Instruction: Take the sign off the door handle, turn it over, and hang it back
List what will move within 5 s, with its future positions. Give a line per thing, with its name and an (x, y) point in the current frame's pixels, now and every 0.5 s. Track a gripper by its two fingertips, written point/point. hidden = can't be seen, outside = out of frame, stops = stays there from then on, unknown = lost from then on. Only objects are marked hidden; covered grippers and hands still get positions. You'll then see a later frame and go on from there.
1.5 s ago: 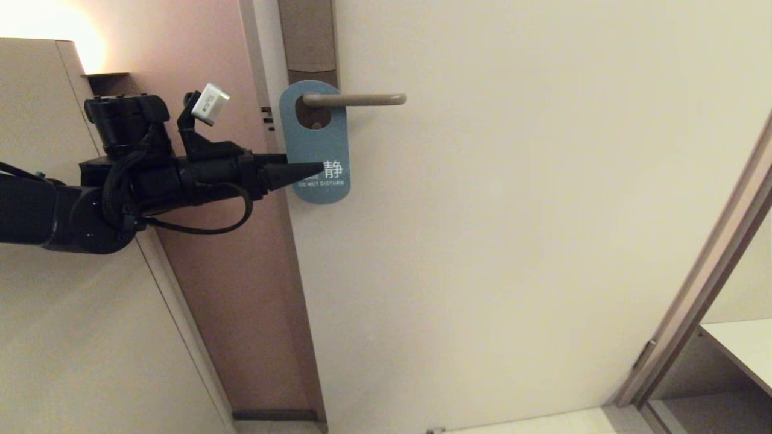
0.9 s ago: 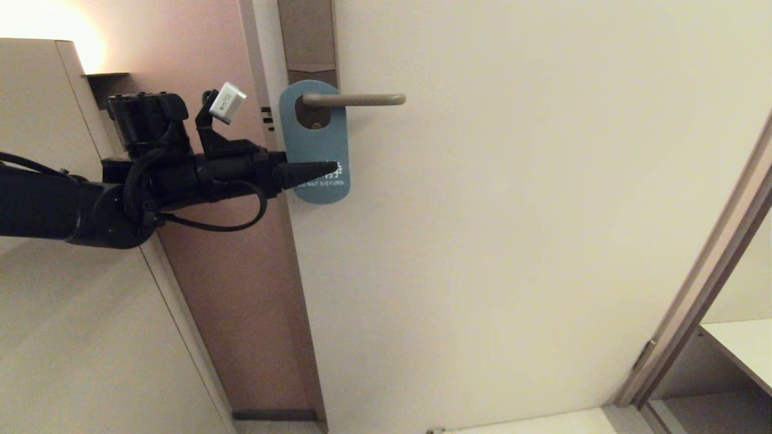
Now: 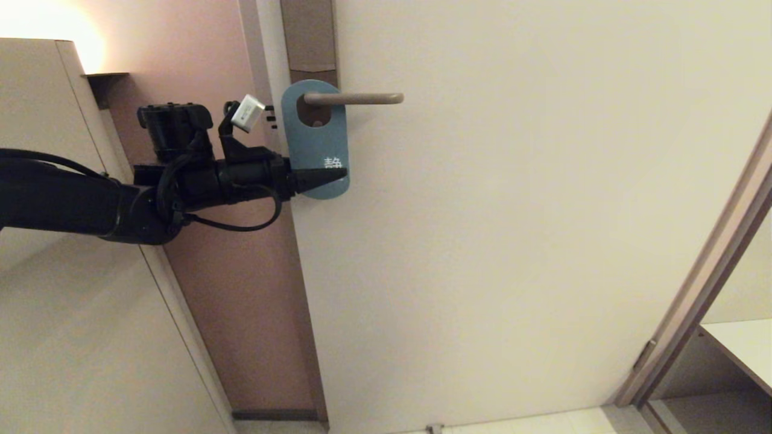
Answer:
blue do-not-disturb sign: (315, 140) (315, 139) (316, 139) (315, 137) (312, 133) (313, 130) (319, 127) (325, 127) (329, 131) (336, 133) (350, 131)
robot's left gripper: (325, 164)/(345, 175) (327, 166)/(347, 177) (328, 158)/(347, 169) (334, 160)/(340, 163) (334, 154)/(335, 154) (328, 147)/(329, 147) (334, 141)/(335, 141) (348, 141)/(349, 141) (351, 152)/(352, 152) (353, 152)/(354, 152) (363, 150)/(364, 150)

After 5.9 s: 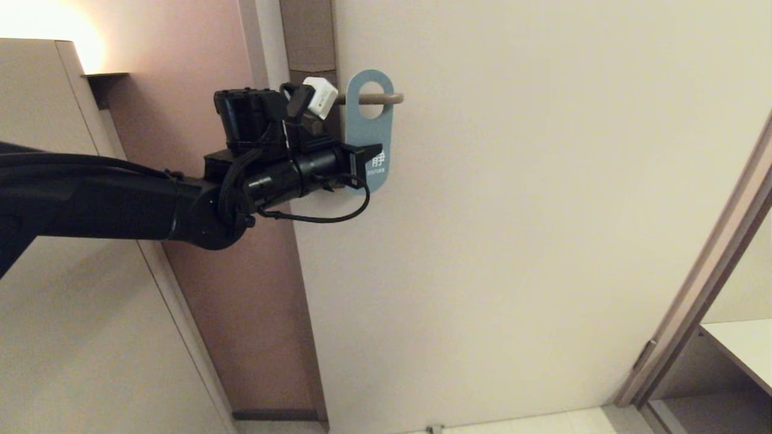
blue do-not-disturb sign: (369, 131) (378, 126) (387, 130) (407, 132) (414, 141) (413, 175) (403, 219) (393, 243) (411, 242) (444, 235) (468, 236)
robot's left gripper: (378, 150)/(379, 150) (390, 144)/(392, 144) (402, 145)/(403, 145) (415, 152)/(416, 152) (421, 159)/(423, 160) (423, 198)/(424, 199) (419, 253)/(421, 254) (415, 294)/(417, 296) (424, 300)/(425, 303) (466, 275)/(467, 277) (481, 272)/(482, 273)

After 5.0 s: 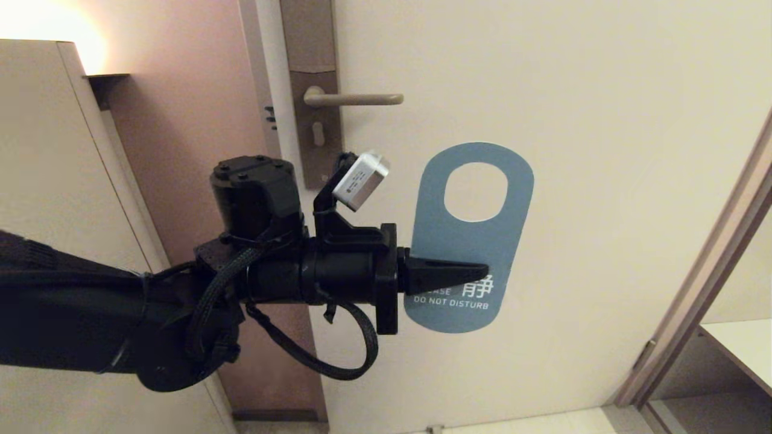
blue do-not-disturb sign: (468, 236) (484, 233) (489, 235) (494, 237) (504, 233) (516, 224) (511, 201) (514, 204) (519, 211) (524, 217) (528, 221)
robot's left gripper: (481, 272)/(482, 273) (496, 263)/(497, 264) (498, 267)/(499, 268) (506, 270)/(507, 271) (517, 271)/(518, 272) (526, 257)/(527, 258) (529, 228)/(530, 229) (534, 236)/(536, 237) (541, 244)/(542, 245) (542, 245)/(543, 246) (547, 250)/(549, 251)
robot's right gripper: outside (706, 347)/(711, 340) (655, 353)/(677, 316) (632, 373)/(653, 316) (600, 348)/(621, 288) (549, 323)/(569, 263) (508, 303)/(531, 246) (498, 293)/(521, 236) (497, 297)/(521, 239) (501, 290)/(517, 248) (511, 270)/(512, 269)

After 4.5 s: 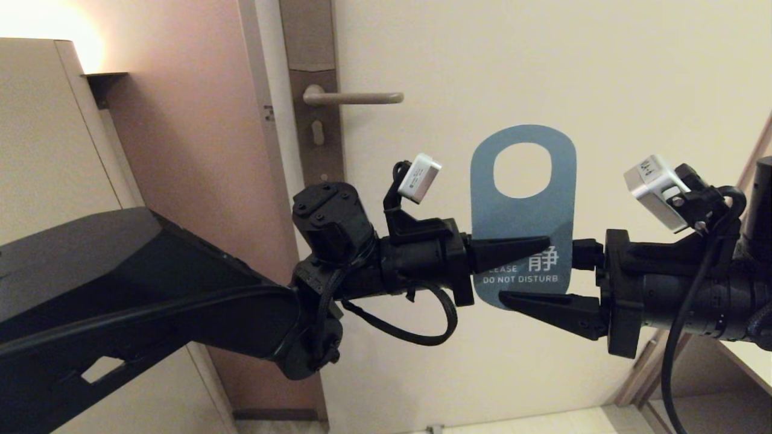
blue do-not-disturb sign: (523, 217) (528, 221) (533, 224) (531, 230) (527, 237) (529, 244) (535, 250) (542, 255) (551, 260) (566, 263) (580, 265)
robot's left gripper: (542, 245)/(543, 246) (547, 249)/(548, 250) (551, 255)/(553, 256) (550, 260)/(552, 261) (536, 257)/(560, 279) (494, 250)/(522, 277) (447, 248)/(472, 274) (413, 248)/(436, 280) (380, 256)/(382, 260) (308, 256)/(308, 257) (241, 268)/(242, 269)
robot's right gripper: (500, 291)/(518, 246) (511, 270)/(511, 268) (514, 275)/(515, 273) (515, 279)/(515, 277) (515, 284)/(516, 282) (518, 292)/(519, 290) (523, 298)/(523, 296) (529, 296)/(530, 294) (539, 312)/(540, 310) (556, 315)/(556, 313) (567, 309)/(567, 307)

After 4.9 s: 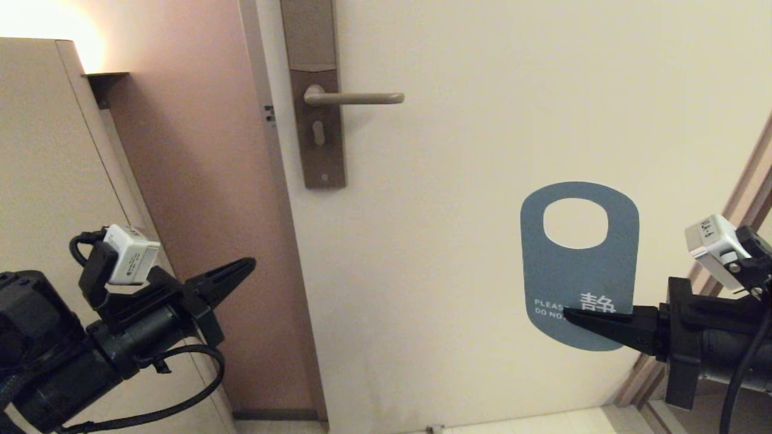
blue do-not-disturb sign: (579, 265) (587, 267) (595, 268) (599, 268) (601, 266) (602, 263) (601, 256) (599, 250) (597, 244) (586, 235) (571, 224)
robot's left gripper: (250, 267)/(251, 267) (161, 292)/(162, 292) (78, 312)/(80, 312) (34, 387)/(37, 387) outside outside outside outside outside outside outside
robot's right gripper: (565, 308)/(566, 307) (574, 317)/(575, 316) (579, 314)/(580, 312) (583, 308)/(583, 307) (584, 307)/(584, 306) (584, 304)/(584, 303) (583, 297)/(583, 296) (583, 298)/(584, 296) (581, 295)/(581, 294) (567, 277)/(568, 275) (550, 263)/(551, 262)

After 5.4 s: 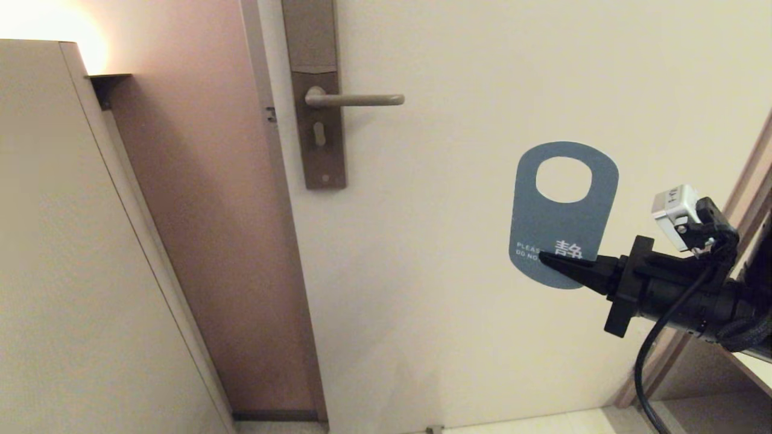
blue do-not-disturb sign: (563, 215) (557, 218) (549, 192) (511, 144) (473, 123) (456, 126) (443, 129) (430, 132) (412, 133) (391, 134) (368, 135)
robot's right gripper: (542, 253)/(543, 252) (538, 255)/(539, 254) (530, 231)/(531, 230) (493, 181)/(494, 180) (461, 156)/(462, 155) (449, 155)/(450, 155) (439, 166)/(441, 165) (431, 156)/(432, 156) (413, 157)/(415, 157) (395, 161)/(396, 161) (375, 164)/(376, 163)

